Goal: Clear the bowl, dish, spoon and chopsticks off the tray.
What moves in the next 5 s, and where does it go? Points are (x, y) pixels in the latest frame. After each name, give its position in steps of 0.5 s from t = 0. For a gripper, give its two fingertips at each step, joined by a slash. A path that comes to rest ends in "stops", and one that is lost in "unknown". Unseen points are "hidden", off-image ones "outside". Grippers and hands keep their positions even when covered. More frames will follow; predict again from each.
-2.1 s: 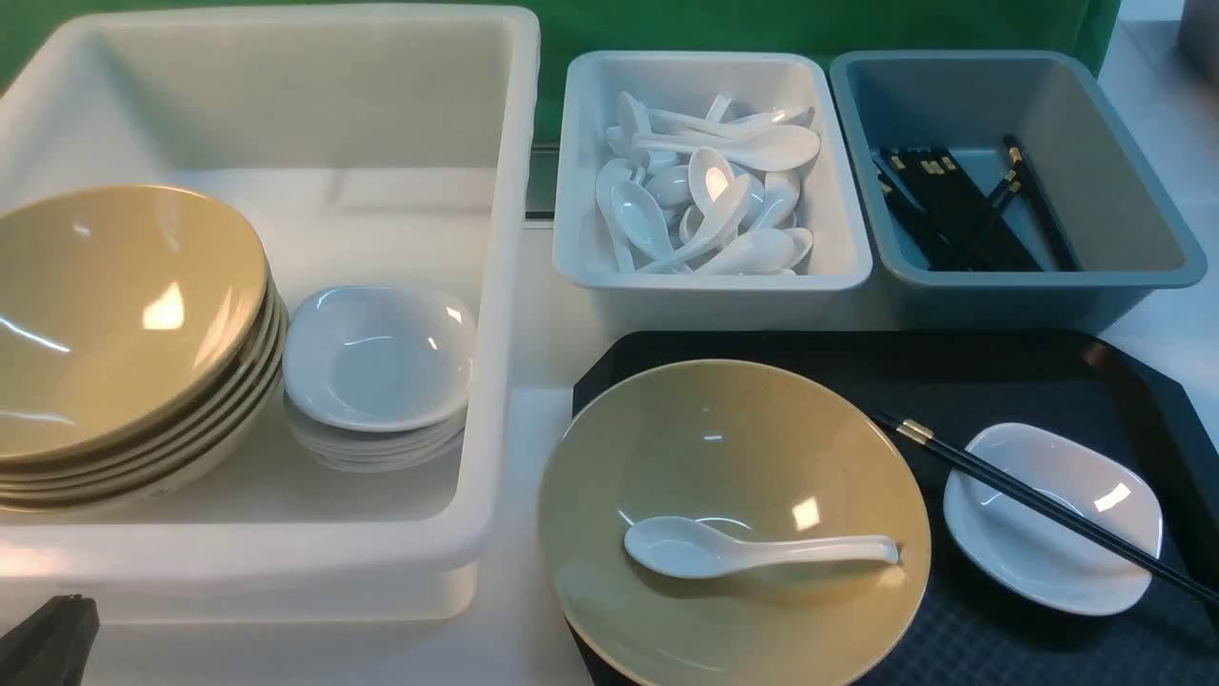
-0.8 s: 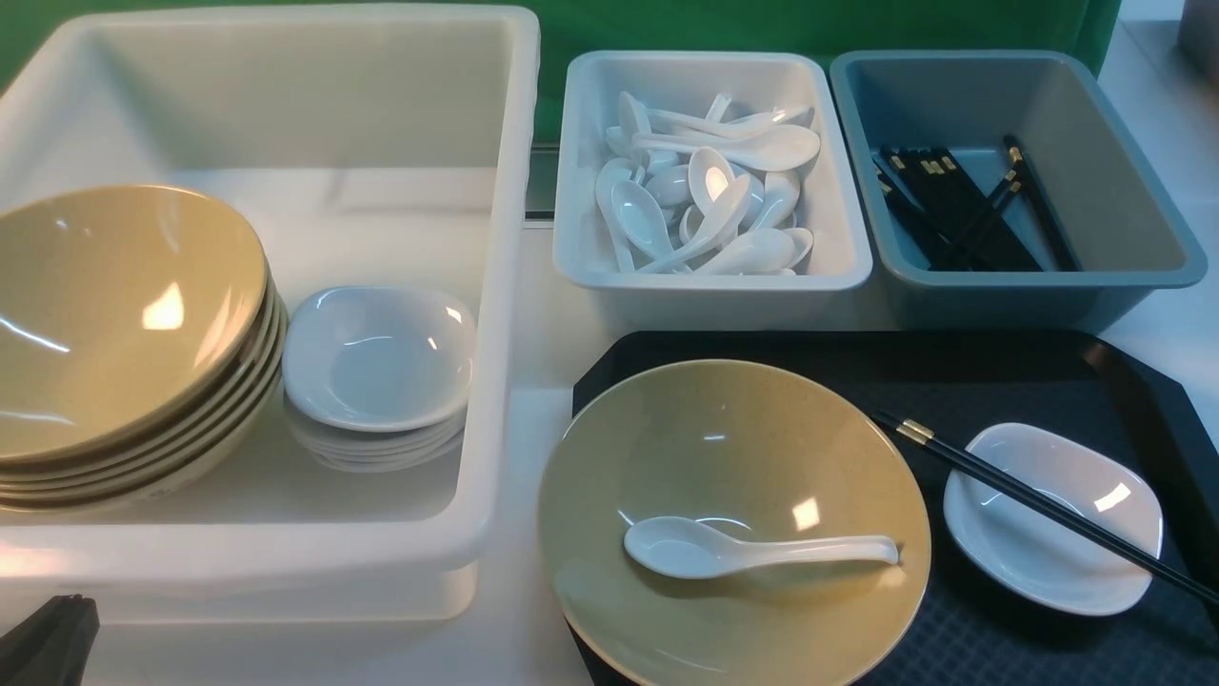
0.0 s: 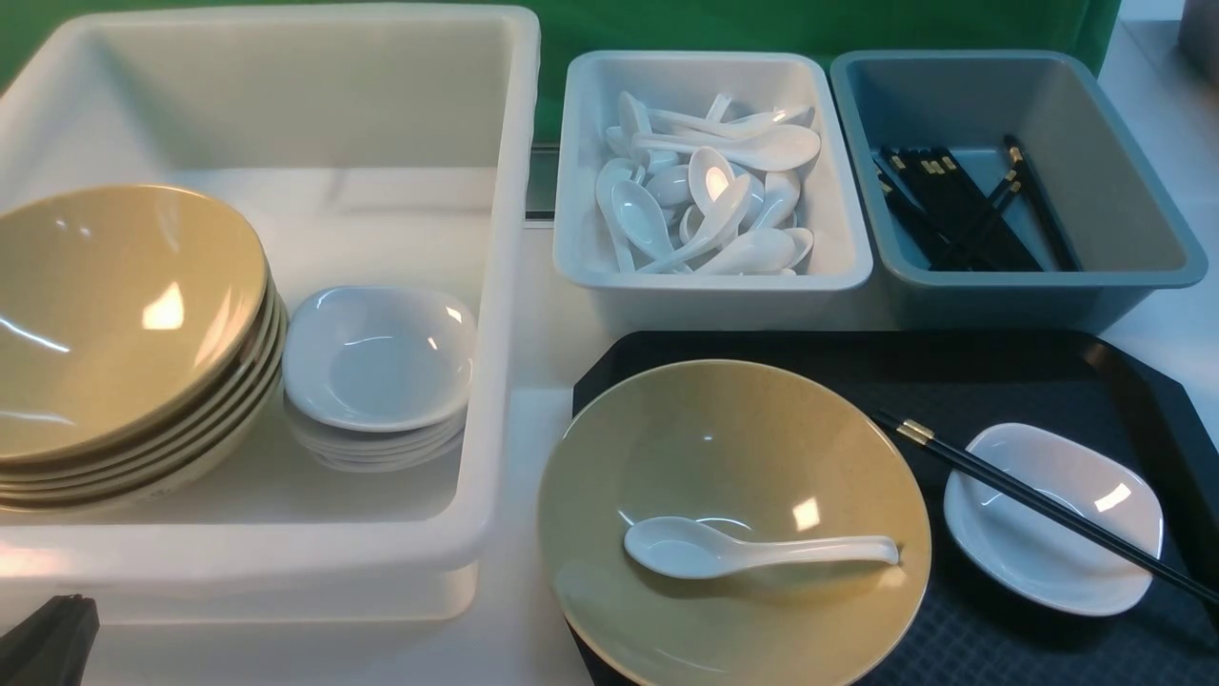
black chopsticks: (1051, 511) (1051, 511) (1051, 511) (1051, 511) (1051, 511) (1051, 511) (1052, 493) (1061, 338) (1069, 88) (1020, 147) (970, 206)
robot's left gripper: (74, 623)/(76, 623) (100, 599)/(101, 599) (122, 564)/(122, 564) (69, 443)/(70, 443) (306, 515)/(307, 515) (545, 500)/(545, 500) (547, 494)/(548, 495) (557, 478)/(557, 479) (706, 188)/(706, 189) (580, 271)/(581, 271) (263, 396)/(264, 397)
robot's right gripper: outside outside outside outside (1184, 456)/(1190, 449) (1049, 543)/(1085, 479) (1022, 536)/(1033, 516) (1036, 341)/(1051, 326) (1029, 19)/(1050, 18) (958, 118)/(1022, 109) (830, 254)/(875, 197)

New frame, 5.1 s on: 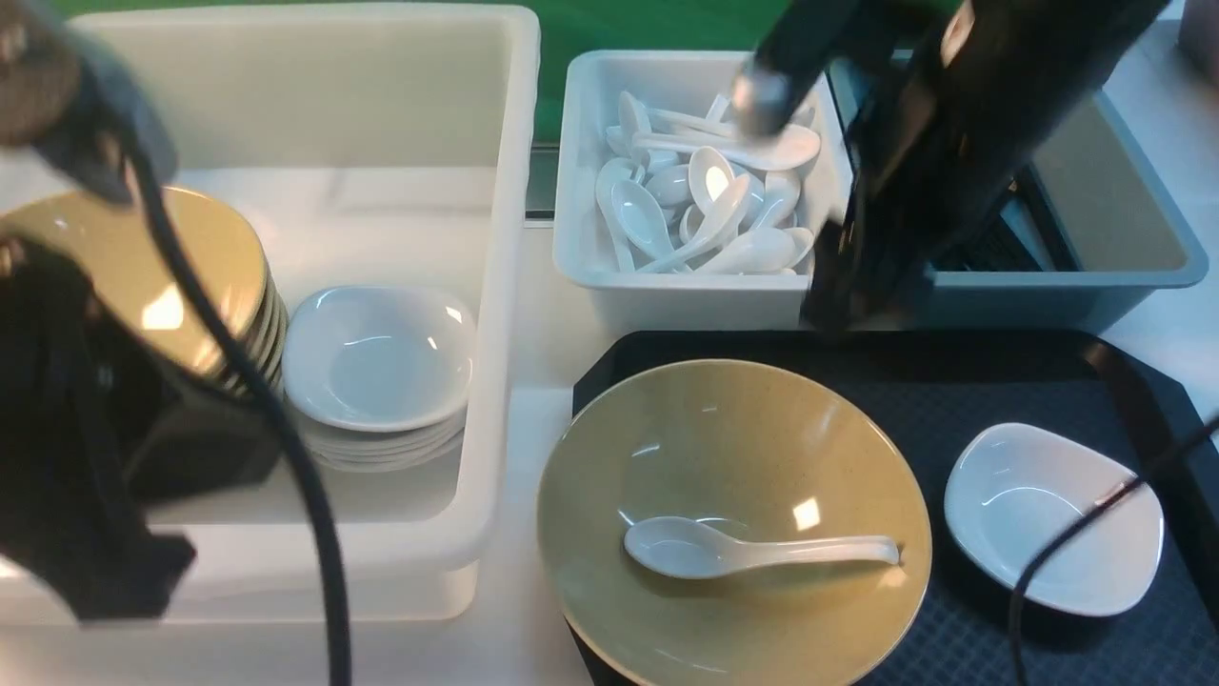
white soup spoon: (754, 549) (754, 549) (769, 485) (761, 388) (731, 299) (707, 227) hidden hidden (707, 227) stops
tan bowl: (733, 528) (733, 528) (733, 528) (733, 528) (733, 528) (733, 528) (733, 531) (770, 520) (575, 256) (302, 153) (91, 265)
robot's left gripper: (262, 437)/(263, 437) (347, 614)/(348, 615) (368, 606)/(369, 607) (393, 545)/(393, 546) (403, 513)/(403, 513) (592, 294)/(630, 326) (653, 359)/(701, 418) (676, 415)/(689, 428) (541, 96)/(544, 97) outside outside
robot's right gripper: (820, 322)/(858, 258) (798, 578)/(808, 503) (793, 579)/(796, 558) (747, 123)/(766, 110) (723, 106)/(790, 83) (909, 86)/(978, 41) (1077, 290)/(1140, 234) (1084, 285)/(1139, 235) (1013, 146)/(1018, 140) (840, 196)/(843, 188) (850, 196)/(853, 188)

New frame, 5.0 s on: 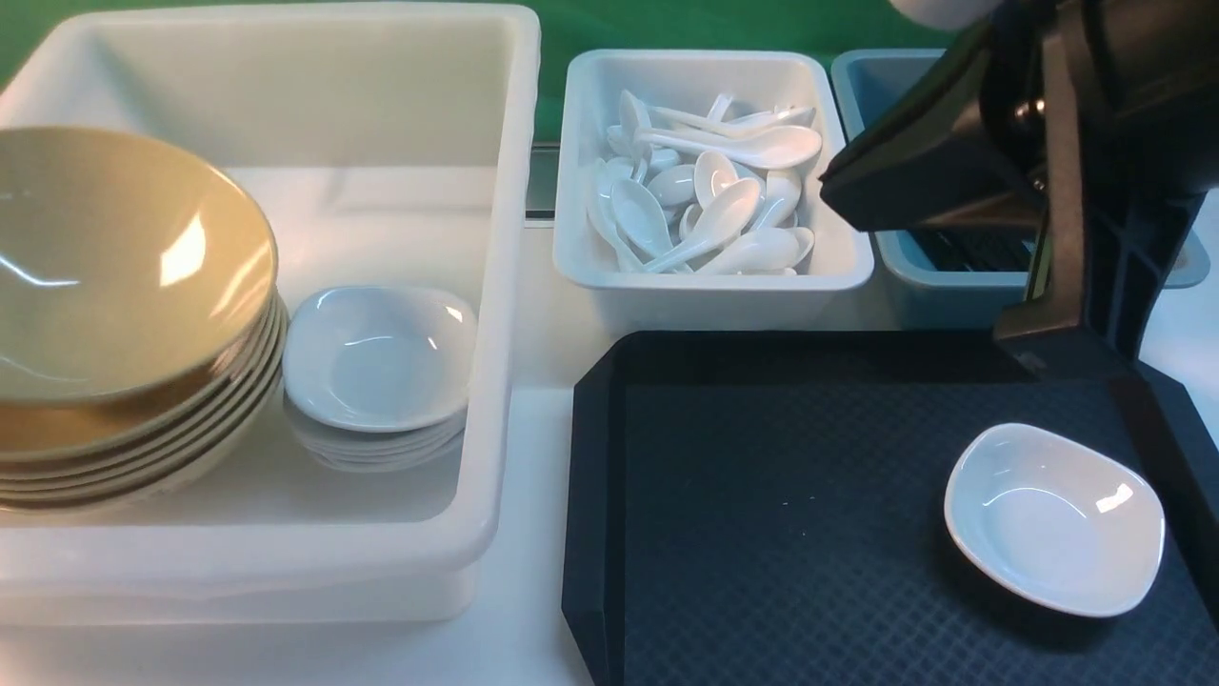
tan bowl: (91, 265) (80, 303) stops
small white dish: (1053, 518) (1053, 518) (1053, 518) (1053, 518) (1029, 401) (998, 255) (754, 199) (318, 276) (377, 333) (377, 351) (377, 354)
robot's left gripper: outside outside outside/(8, 119) (704, 363)/(777, 400) (945, 475)/(1006, 518) (1010, 444)/(1013, 446) (619, 58)/(621, 59) (233, 226)/(235, 226) (313, 290)/(320, 291) (265, 218)/(342, 239) (338, 266)/(342, 268)
robot's right gripper: (850, 196)/(853, 188) (844, 182)/(848, 173) (980, 148)/(986, 138) outside outside outside (1067, 309)/(1072, 302) (718, 367)/(722, 358) (771, 361)/(775, 352) (771, 357)/(775, 348) (765, 345)/(769, 337)

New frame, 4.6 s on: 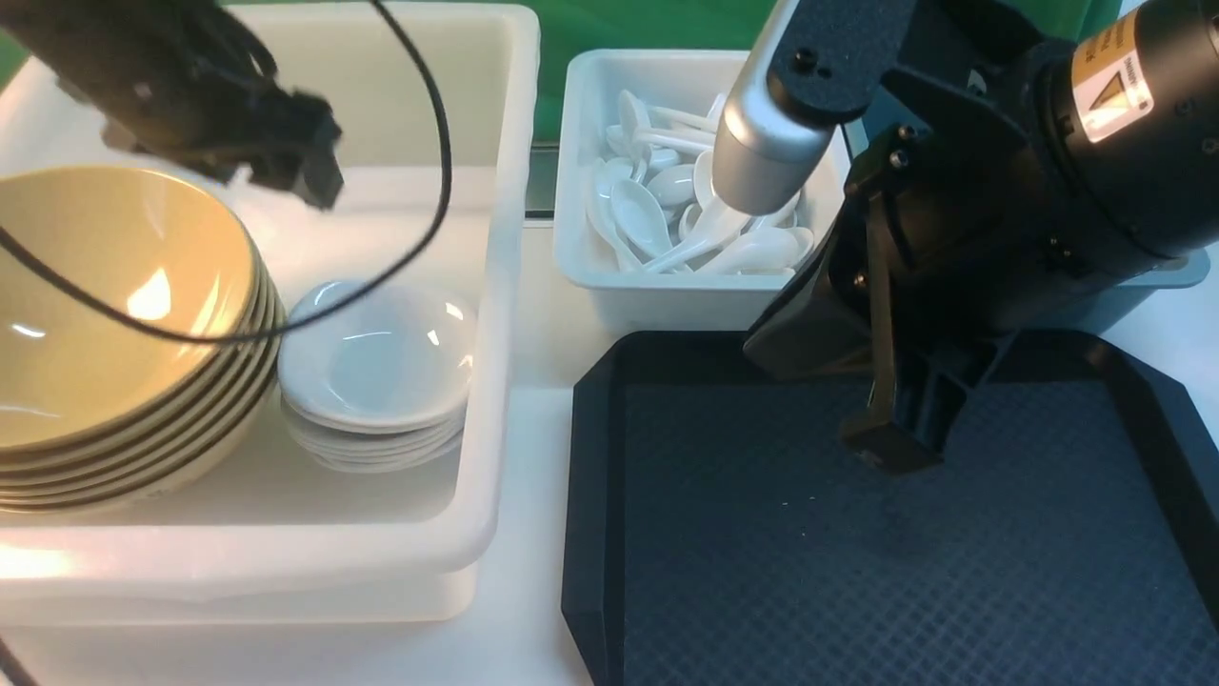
tan bowl: (76, 309) (76, 309) (76, 309) (76, 309) (76, 309) (76, 309) (55, 288) (42, 276) stops
small white dish: (377, 353) (377, 354) (377, 352) (377, 351) (377, 349) (377, 349) (350, 344) (330, 342) stops
large white tub: (238, 313) (238, 313) (238, 313) (238, 313) (238, 313) (238, 313) (215, 305) (202, 301) stops
stack of tan bowls: (103, 351) (103, 351) (103, 351) (103, 351) (103, 351) (103, 351) (79, 333) (65, 322) stops
stack of white dishes: (377, 377) (377, 377) (377, 377) (377, 377) (377, 377) (377, 377) (347, 375) (327, 373) stops
robot's left gripper: (245, 169)/(326, 192) (336, 305)/(337, 305) (359, 377)/(359, 377) (395, 386)/(395, 386) (295, 294)/(295, 294) (294, 455)/(294, 455) (209, 404)/(209, 404) (191, 356)/(191, 356) outside outside outside
robot's right gripper: (770, 355)/(774, 347) (770, 352)/(773, 343) (771, 355)/(775, 346) (766, 347)/(770, 339) (770, 341)/(774, 333) (768, 327)/(772, 319) (775, 336)/(779, 327) (776, 336)/(780, 328) (912, 218)/(916, 207) outside outside

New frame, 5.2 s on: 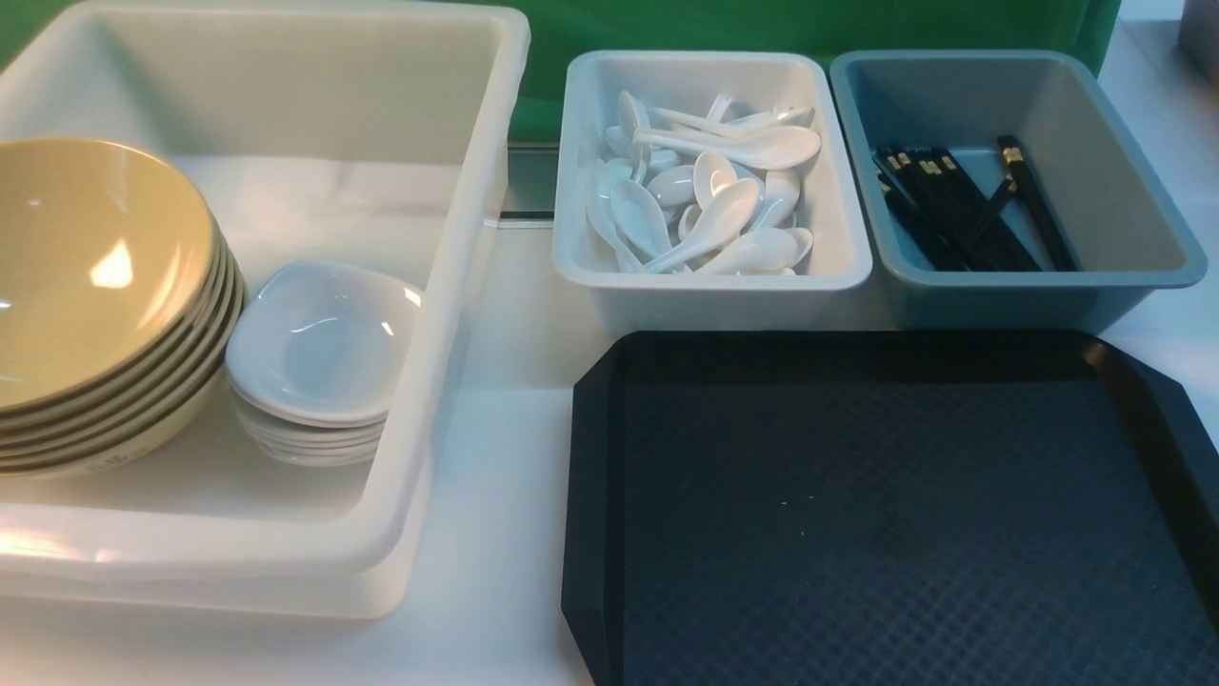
robot's left gripper: outside outside outside outside outside outside (55, 604)/(55, 604) (54, 621)/(54, 621) stops

